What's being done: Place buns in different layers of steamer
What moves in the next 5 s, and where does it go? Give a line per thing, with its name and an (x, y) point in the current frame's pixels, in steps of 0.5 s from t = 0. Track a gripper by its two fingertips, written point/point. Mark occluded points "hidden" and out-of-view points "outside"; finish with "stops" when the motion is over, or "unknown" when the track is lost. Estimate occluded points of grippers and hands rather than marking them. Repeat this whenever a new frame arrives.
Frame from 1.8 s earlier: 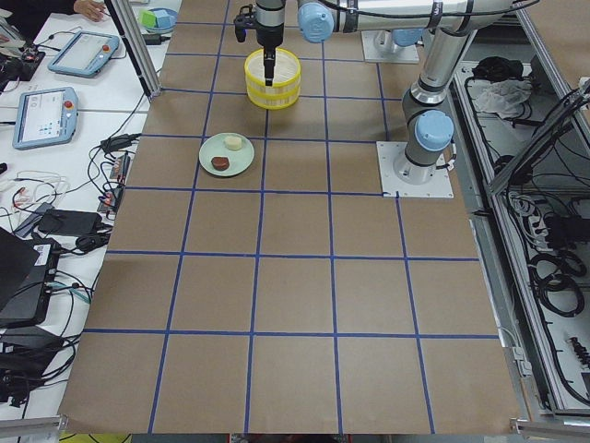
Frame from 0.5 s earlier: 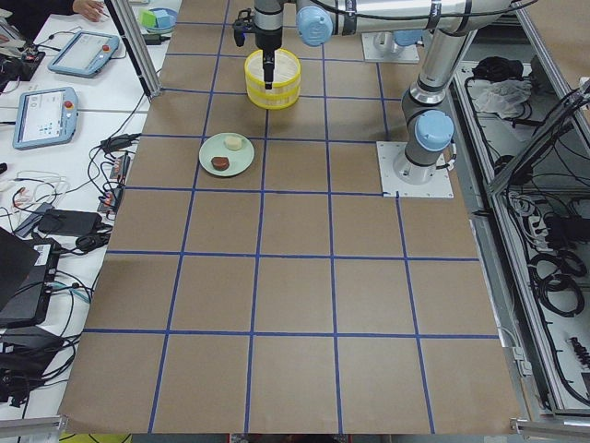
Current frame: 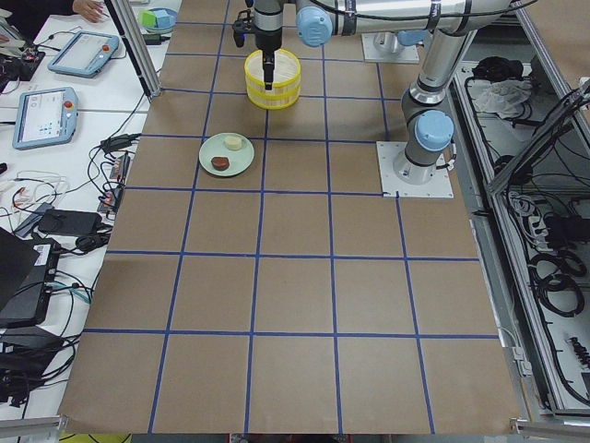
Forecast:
pale cream bun: (233, 142) (233, 142) (233, 142) (233, 142) (233, 142) (233, 142) (233, 142) (232, 141) (232, 140) (233, 119) (234, 94)
yellow steamer layer: (273, 72) (273, 72) (273, 61) (274, 49) (275, 34) (276, 19) (277, 12) stops
left gripper: (268, 90)/(268, 82) (268, 90)/(268, 83) (257, 98)/(257, 90) (244, 106)/(245, 99) (232, 123)/(236, 115) (221, 140)/(226, 131) (217, 148)/(222, 139) (220, 146)/(224, 138) (222, 144)/(226, 138) (225, 121)/(229, 116) (229, 95)/(232, 90)
right gripper: (274, 52)/(274, 47) (275, 55)/(275, 51) (275, 44)/(275, 40) (275, 31)/(275, 28) outside outside outside outside outside outside outside

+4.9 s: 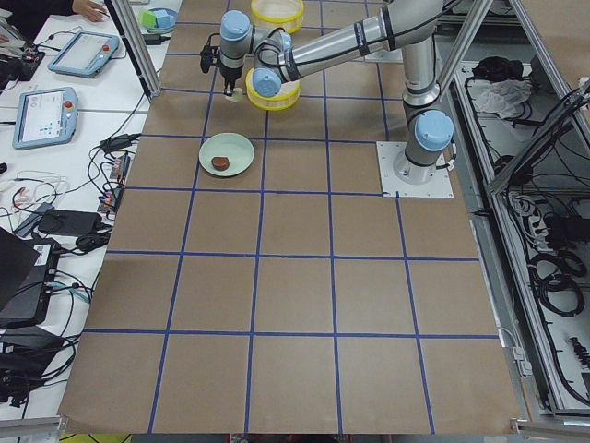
yellow steamer layer: (277, 12) (277, 11) (277, 11) (277, 10) (277, 15) (275, 32) (273, 50) (271, 63) (272, 67) (272, 70) (272, 72)
left gripper: (228, 96)/(231, 90) (238, 91)/(242, 86) (248, 86)/(252, 81) (259, 81)/(262, 76) (256, 82)/(259, 75) (242, 98)/(246, 90) (227, 116)/(230, 108) (217, 131)/(220, 122) (215, 143)/(219, 133) (216, 157)/(220, 147) (217, 169)/(220, 160)

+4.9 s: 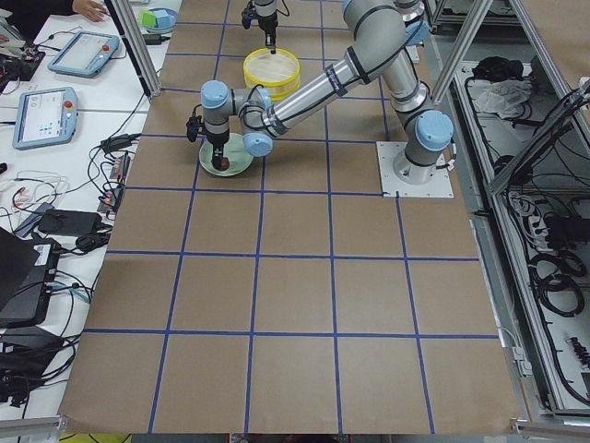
brown bun: (220, 163) (221, 162) (221, 151) (220, 133) (220, 116) (230, 98) (249, 80) (265, 65) (271, 69) stops
left gripper: (217, 169)/(220, 160) (218, 168)/(221, 160) (218, 156)/(221, 149) (218, 138)/(221, 131) (218, 120)/(221, 113) (229, 102)/(232, 96) (247, 84)/(250, 78) (263, 70)/(265, 63) (262, 75)/(265, 67) (256, 81)/(259, 73) (251, 88)/(253, 79)
right gripper: (273, 54)/(273, 50) (274, 54)/(274, 49) (274, 47)/(274, 41) (275, 34)/(275, 29) (275, 22)/(275, 16) outside outside outside outside outside outside

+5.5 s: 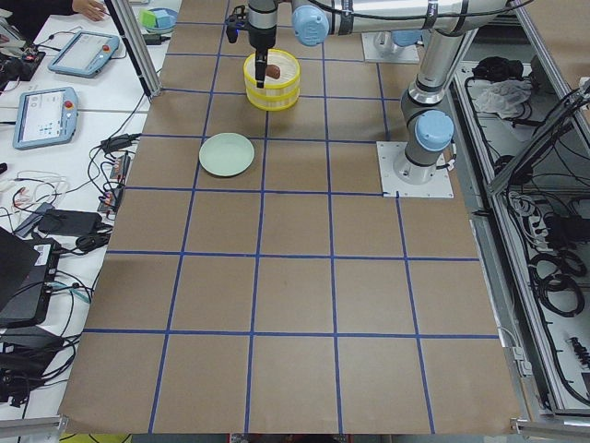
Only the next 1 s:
left gripper: (260, 89)/(261, 80) (270, 88)/(271, 79) (273, 83)/(274, 75)

